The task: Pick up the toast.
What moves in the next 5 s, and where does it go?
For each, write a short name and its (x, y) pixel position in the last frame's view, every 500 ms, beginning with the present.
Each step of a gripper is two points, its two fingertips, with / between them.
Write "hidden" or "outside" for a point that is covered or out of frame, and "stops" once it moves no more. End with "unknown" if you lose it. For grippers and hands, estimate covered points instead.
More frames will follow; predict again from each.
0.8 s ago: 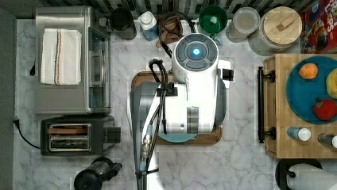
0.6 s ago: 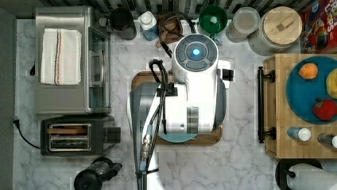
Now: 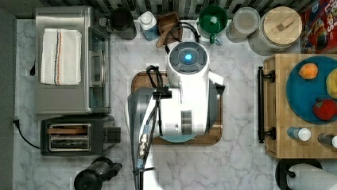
gripper: (178, 96)/(176, 91) (154, 114)/(153, 109) (105, 125)/(104, 116) (60, 147)/(57, 119) (26, 149)/(27, 116) (23, 141)/(32, 110) (33, 128)/(45, 101) (29, 127)/(37, 110) (34, 121)/(37, 116) (36, 131)/(39, 125) (30, 134)/(31, 128)

